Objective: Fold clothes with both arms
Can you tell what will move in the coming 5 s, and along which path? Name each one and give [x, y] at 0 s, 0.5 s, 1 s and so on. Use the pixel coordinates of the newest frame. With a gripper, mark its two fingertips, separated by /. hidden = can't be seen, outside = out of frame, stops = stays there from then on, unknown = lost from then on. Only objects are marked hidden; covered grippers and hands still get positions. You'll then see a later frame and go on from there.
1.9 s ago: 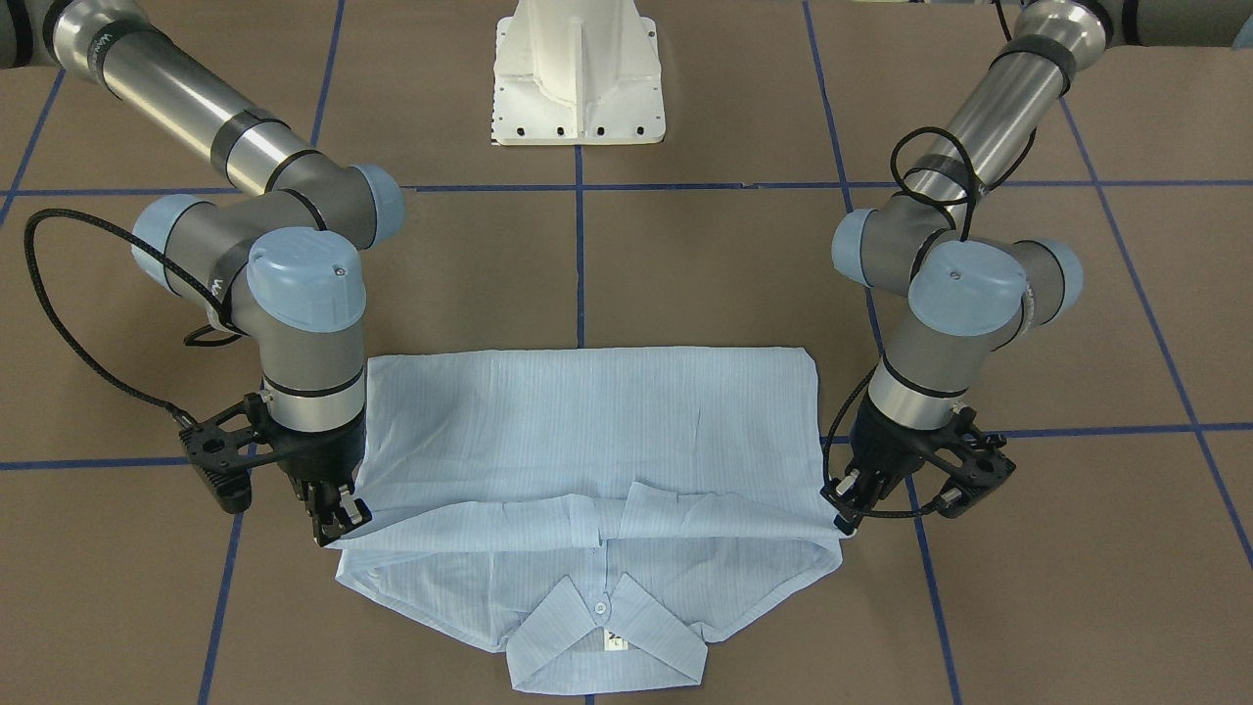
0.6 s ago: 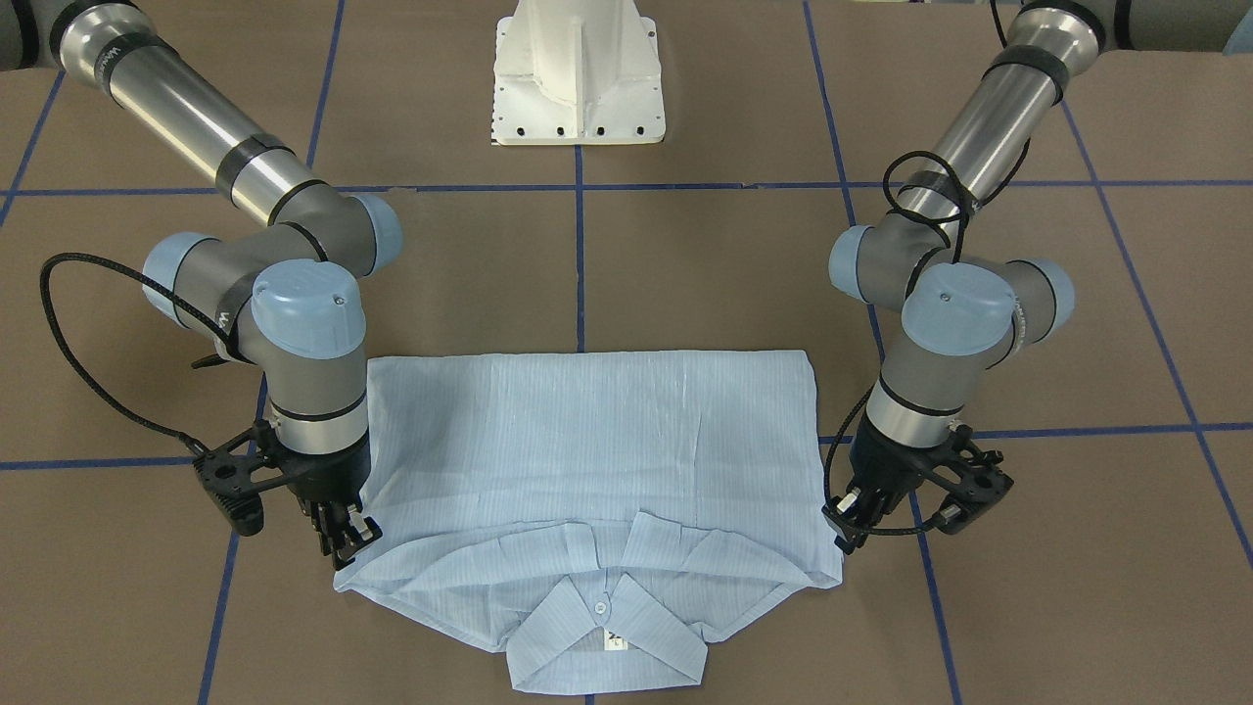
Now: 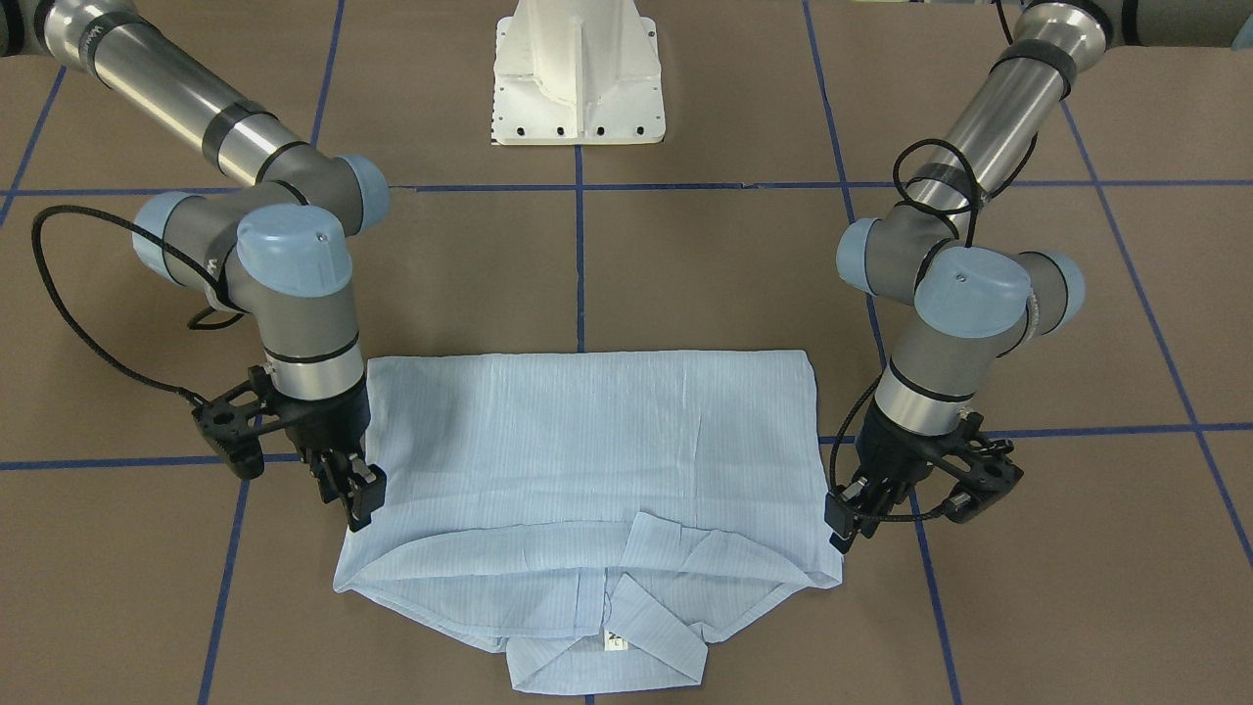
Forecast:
light blue collared shirt: [591, 497] [591, 497] [591, 497] [591, 497] [591, 497] [591, 497] [588, 491] [575, 464] [561, 437] [530, 355] [497, 269]
robot's left gripper: [862, 534]/[839, 548] [877, 527]/[854, 540] [912, 531]/[890, 546] [916, 530]/[893, 544] [917, 530]/[894, 544] [917, 530]/[895, 544] [917, 530]/[895, 544] [917, 530]/[895, 544] [908, 524]/[885, 537] [839, 439]/[817, 446] [777, 315]/[753, 319]
robot's right gripper: [360, 527]/[334, 501] [358, 432]/[330, 410] [386, 394]/[357, 373] [385, 365]/[358, 345] [390, 361]/[363, 342] [395, 364]/[369, 346] [390, 365]/[378, 357] [383, 356]/[383, 356] [394, 249]/[394, 249] [397, 95]/[397, 95] [412, 57]/[397, 47]

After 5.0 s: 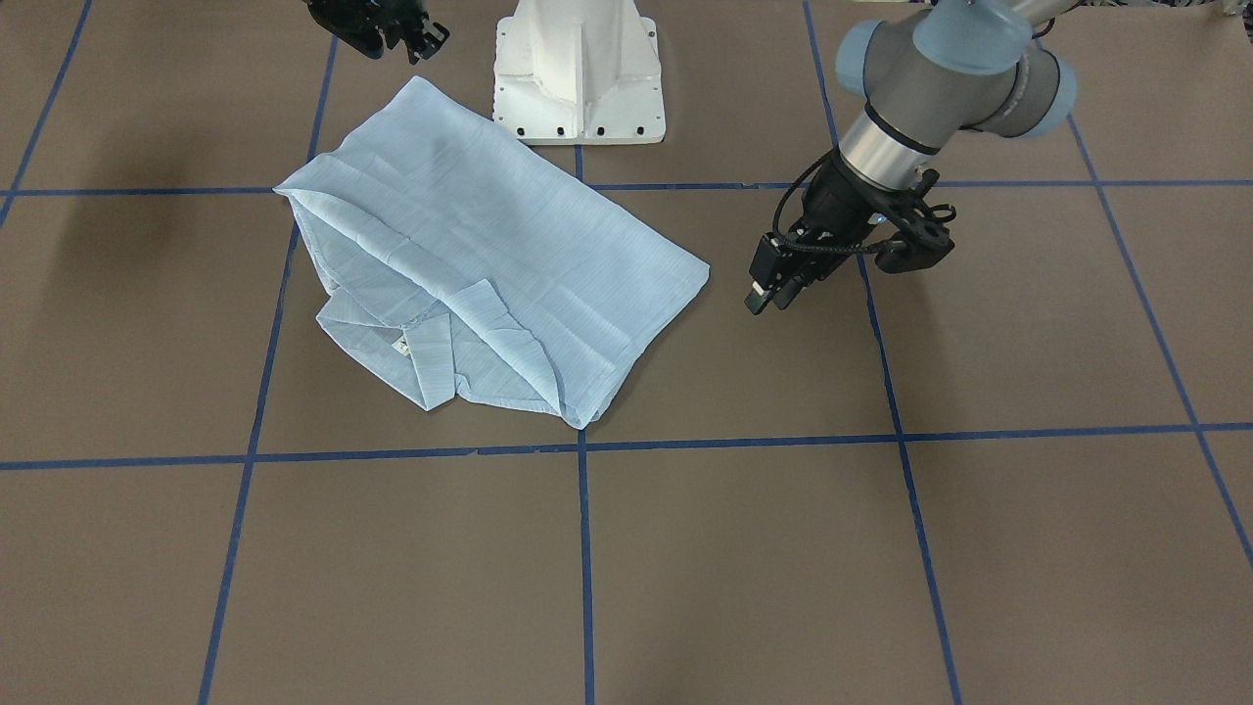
light blue collared shirt: [493, 260] [493, 260] [493, 260] [493, 260] [493, 260] [495, 262] [498, 265] [520, 297] [551, 345] [582, 392] [589, 403]
robot's left gripper: [775, 307]/[751, 311] [743, 263]/[719, 271] [700, 240]/[676, 251] [693, 244]/[671, 256] [688, 247]/[667, 258] [689, 253]/[670, 263] [682, 265]/[682, 265] [703, 315]/[703, 315] [726, 438]/[726, 438] [726, 551]/[726, 551] [759, 499]/[723, 508]
robot's right gripper: [415, 61]/[397, 48] [433, 135]/[382, 98] [394, 238]/[336, 202] [398, 291]/[339, 257] [396, 298]/[337, 264] [393, 303]/[335, 269] [394, 306]/[336, 272] [394, 311]/[336, 277] [394, 318]/[335, 284] [412, 316]/[353, 283] [483, 308]/[421, 281]

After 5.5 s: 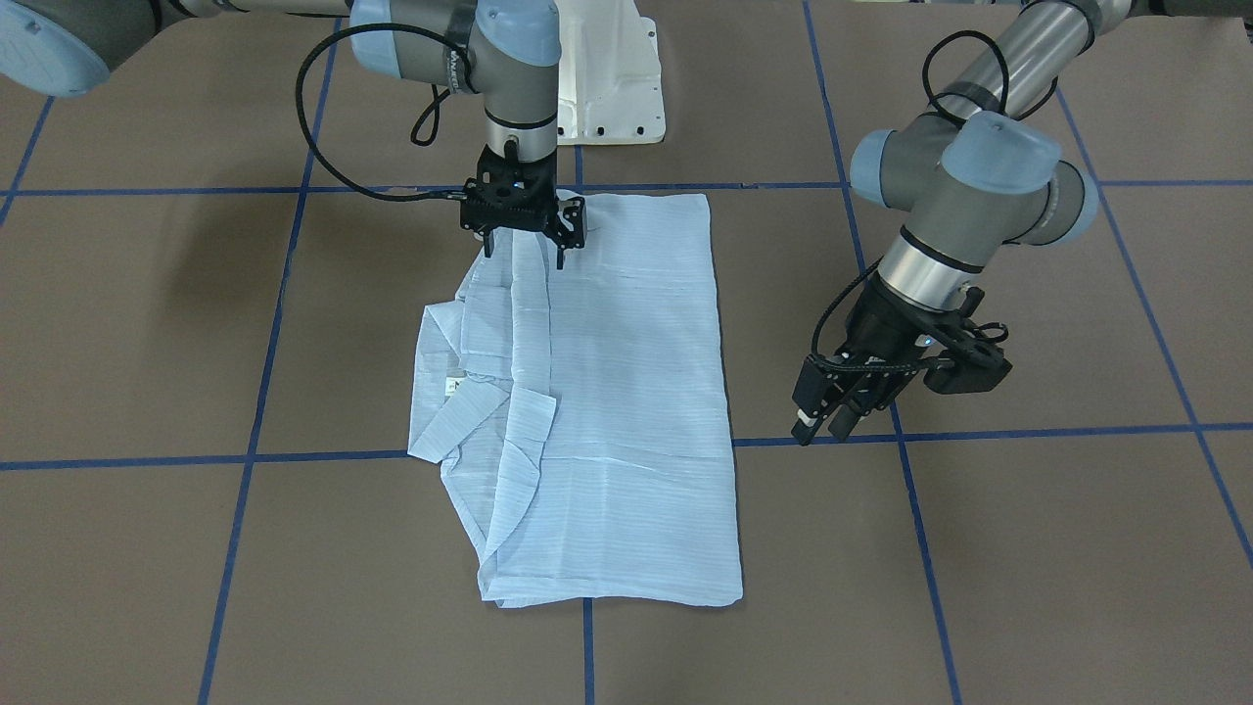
robot's left gripper: [830, 439]/[796, 443] [856, 433]/[822, 436] stops
robot's right gripper: [556, 268]/[490, 257] [554, 253]/[491, 252] [501, 260]/[439, 259] [436, 244]/[370, 243] [412, 242]/[344, 235] [468, 232]/[405, 215] [500, 245]/[456, 216] [503, 242]/[463, 212] [496, 240]/[457, 210] [492, 240]/[453, 210] [484, 240]/[453, 214]

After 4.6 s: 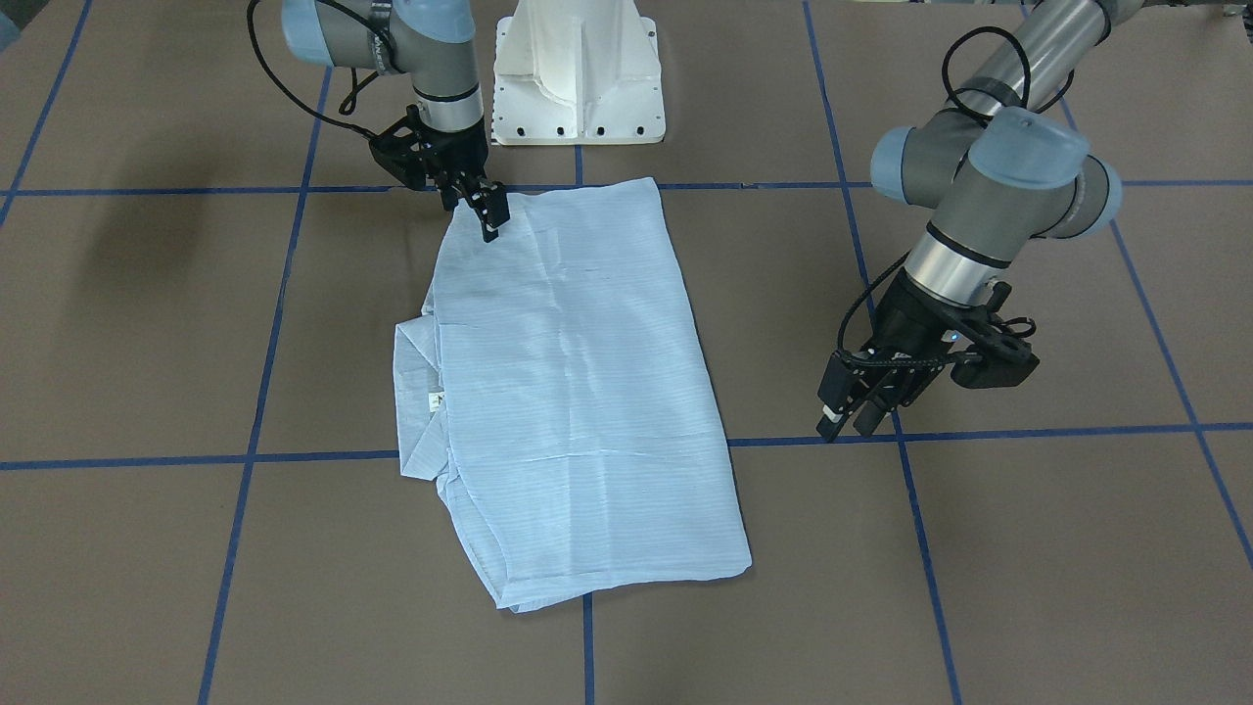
robot's left gripper: [859, 434]/[825, 437] [859, 434]/[824, 437] [859, 434]/[824, 437] [859, 434]/[825, 437] [859, 433]/[824, 437] [857, 431]/[823, 435] [784, 373]/[756, 380] [719, 258]/[696, 264] [691, 206]/[668, 216] [675, 186]/[652, 195] [659, 178]/[638, 187]
robot's right gripper: [491, 240]/[452, 210] [483, 239]/[455, 216] [483, 238]/[456, 216] [482, 235]/[461, 218] [477, 222]/[473, 220] [475, 219]/[475, 219] [472, 214]/[472, 214] [473, 210]/[473, 209] [478, 203]/[478, 202] stops

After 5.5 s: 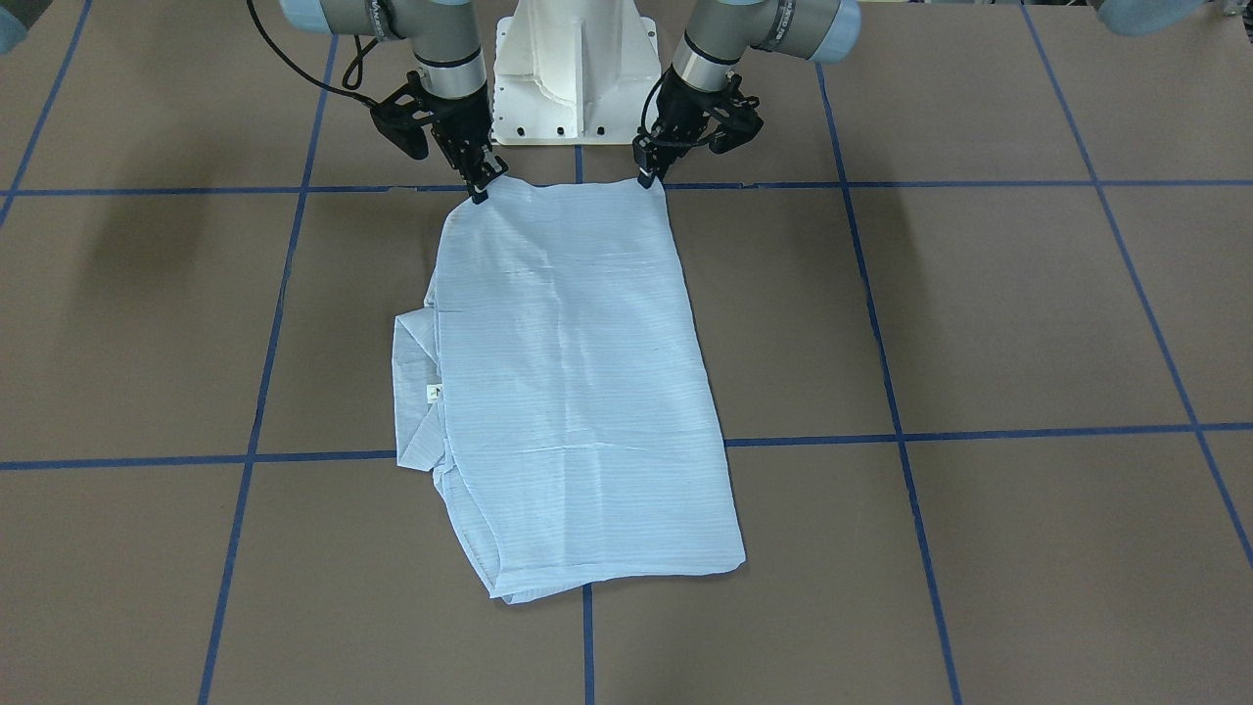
light blue collared shirt: [568, 392] [568, 384] [569, 383] [572, 401] [575, 428] [579, 455] [582, 476] stops
robot's left gripper: [652, 183]/[641, 188] [639, 161]/[639, 161] [647, 150]/[647, 150] [697, 219]/[697, 219] [735, 364]/[734, 364] [732, 488]/[732, 488] [742, 540]/[741, 541] [783, 569]/[763, 583] [853, 583]/[819, 599] [1003, 524]/[958, 520] outside/[1214, 450]
robot's right gripper: [480, 202]/[479, 201] [482, 192]/[482, 192] [470, 199]/[470, 199] [463, 251]/[462, 251] [487, 382]/[486, 381] [511, 489]/[511, 488] [518, 532]/[518, 531] [515, 591]/[474, 558] [425, 635]/[354, 590] [197, 615]/[106, 594] outside

